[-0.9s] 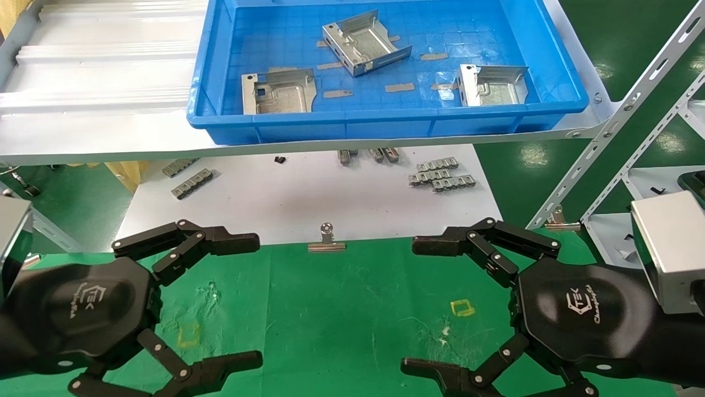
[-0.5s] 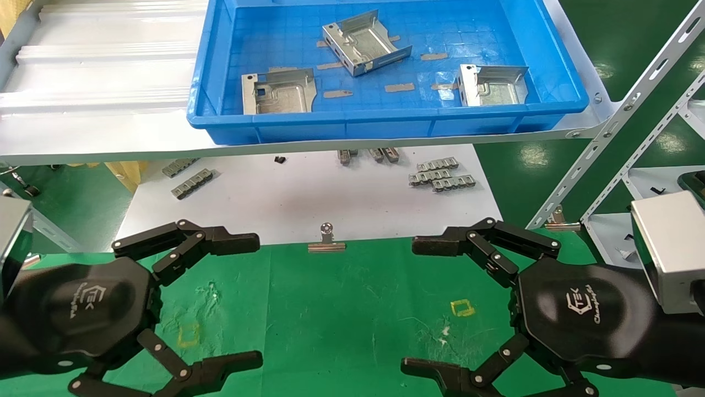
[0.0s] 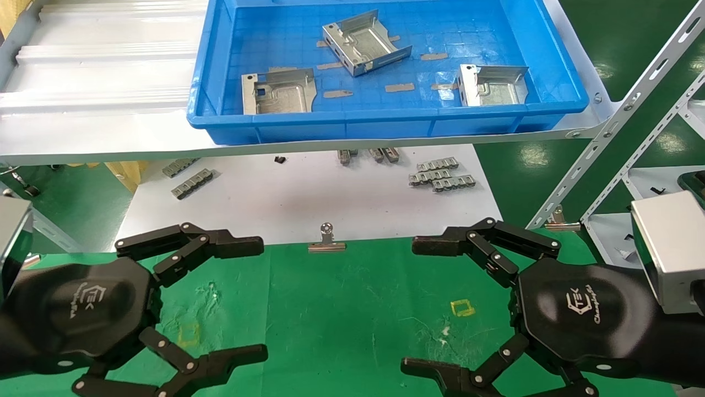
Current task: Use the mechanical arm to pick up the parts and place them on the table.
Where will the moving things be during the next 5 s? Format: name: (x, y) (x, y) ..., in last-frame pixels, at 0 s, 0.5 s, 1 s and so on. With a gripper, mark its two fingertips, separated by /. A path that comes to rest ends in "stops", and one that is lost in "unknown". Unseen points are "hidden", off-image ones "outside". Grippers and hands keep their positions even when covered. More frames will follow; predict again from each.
silver sheet-metal bracket: (365, 43) (365, 43) (365, 43) (365, 43) (365, 43) (365, 43) (362, 39) (354, 24) hidden (404, 178) (445, 265)
left gripper: (263, 245)/(267, 353) (274, 260)/(279, 329) (280, 279)/(282, 302) (280, 285)/(280, 297) (280, 286)/(280, 296) (280, 286)/(280, 296) (280, 283)/(280, 299) (277, 266)/(280, 319) (268, 249)/(272, 344) (261, 244)/(265, 354) (259, 241)/(262, 358)
right gripper: (413, 246)/(401, 365) (413, 246)/(401, 365) (420, 56)/(378, 130) (369, 21)/(324, 63) (360, 26)/(319, 54) (361, 40)/(327, 60) (350, 45)/(333, 53) (335, 30)/(329, 34) (336, 25)/(331, 31) (394, 150)/(386, 167) (455, 285)/(451, 307)

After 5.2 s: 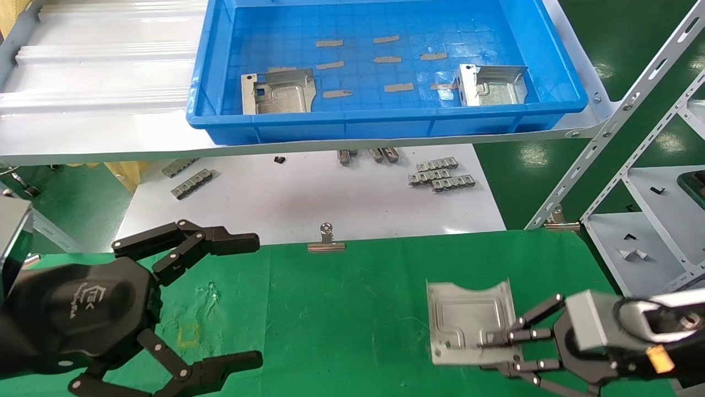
silver sheet-metal bracket: (473, 323) (463, 323) (465, 311) (467, 298) stops
right gripper: (480, 342)/(479, 364) (467, 342)/(466, 361) (468, 329)/(466, 346) (469, 316)/(467, 331) (464, 279)/(457, 308) (457, 237)/(444, 284) (449, 194)/(432, 259) (444, 196)/(426, 265) (438, 199)/(421, 270) (431, 207)/(415, 289) (422, 220)/(408, 316)

